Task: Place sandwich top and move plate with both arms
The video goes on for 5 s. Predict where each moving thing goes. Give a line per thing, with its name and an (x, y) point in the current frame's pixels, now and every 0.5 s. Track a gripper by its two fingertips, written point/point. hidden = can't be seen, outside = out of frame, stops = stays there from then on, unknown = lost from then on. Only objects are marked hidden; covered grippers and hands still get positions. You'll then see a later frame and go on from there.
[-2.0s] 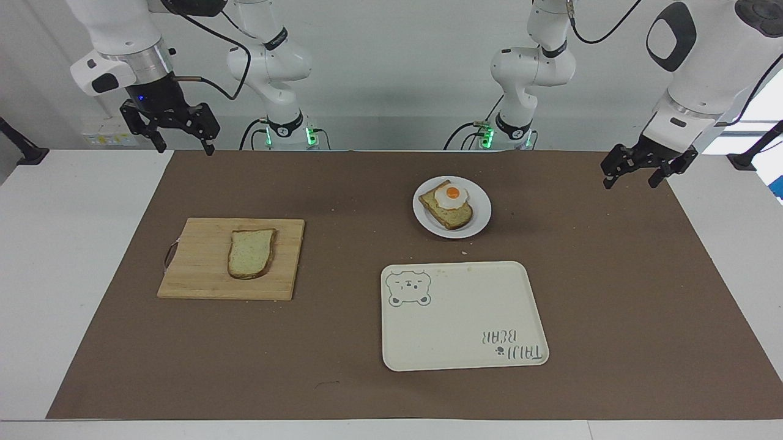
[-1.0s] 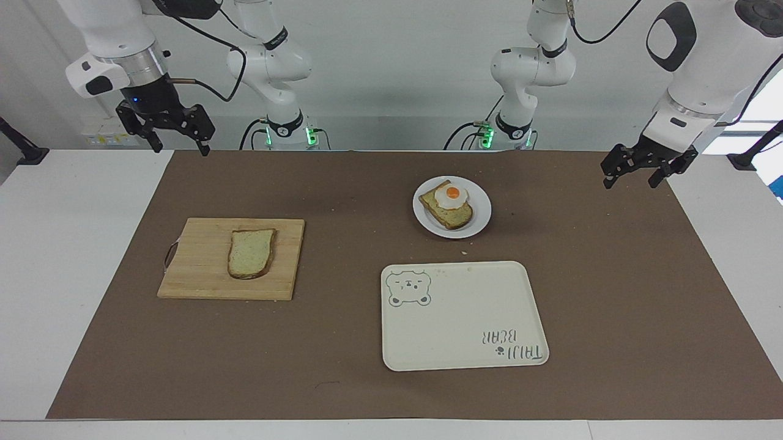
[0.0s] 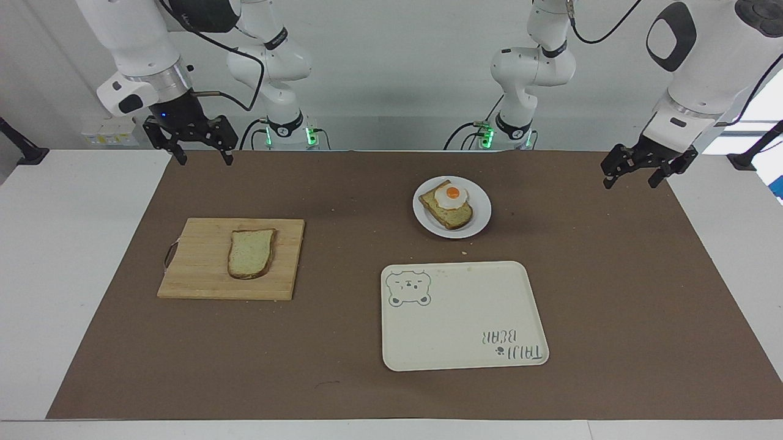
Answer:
plain bread slice: (251, 253) (251, 253) (251, 253) (251, 253) (251, 253) (251, 253) (251, 253) (259, 248) (284, 228) (370, 206) (433, 198)
robot's right gripper: (186, 162)/(229, 163) (205, 195)/(245, 194) (216, 232)/(251, 231) (219, 256)/(252, 253) (223, 257)/(249, 252) (232, 257)/(244, 255) (235, 257)/(239, 256) (236, 251)/(240, 250) (263, 227)/(268, 226) (350, 206)/(354, 206) (416, 198)/(421, 197)

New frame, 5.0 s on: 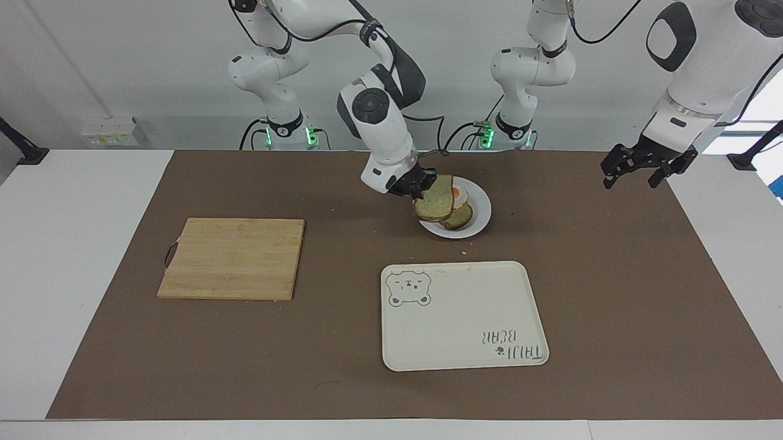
plain bread slice: (434, 198) (453, 198) stops
robot's left gripper: (609, 185)/(651, 184) (609, 185)/(651, 184) (609, 185)/(651, 184) (609, 185)/(651, 184) (607, 185)/(649, 184) (562, 178)/(598, 183) (522, 188)/(551, 196) (499, 193)/(523, 204) (479, 197)/(494, 205) (471, 198)/(485, 205) (471, 199)/(476, 202)
robot's right gripper: (417, 198)/(421, 197) (439, 202)/(443, 201) (436, 203)/(440, 202) (422, 212)/(444, 205) (364, 222)/(400, 216) (294, 207)/(333, 206) (233, 171)/(274, 170) (182, 150)/(226, 153) (165, 143)/(208, 148) stops

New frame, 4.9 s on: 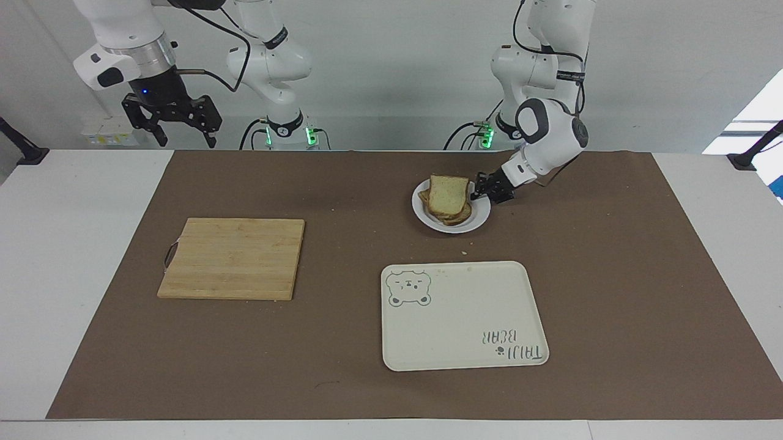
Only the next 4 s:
plain bread slice: (448, 197) (448, 198) (452, 203) (461, 216) (471, 252) (474, 292) (463, 305) stops
round white plate: (451, 204) (452, 205) (456, 210) (465, 224) (476, 259) (481, 298) (468, 311) stops
toast with fried egg: (447, 202) (447, 203) (453, 207) (461, 221) (471, 257) (474, 296) (460, 308) stops
robot's left gripper: (471, 199)/(476, 202) (475, 199)/(477, 201) (483, 203)/(484, 204) (491, 212)/(493, 213) (510, 249)/(511, 250) (512, 289)/(513, 290) (498, 292)/(507, 295) (533, 273)/(561, 276) (588, 232)/(628, 235)

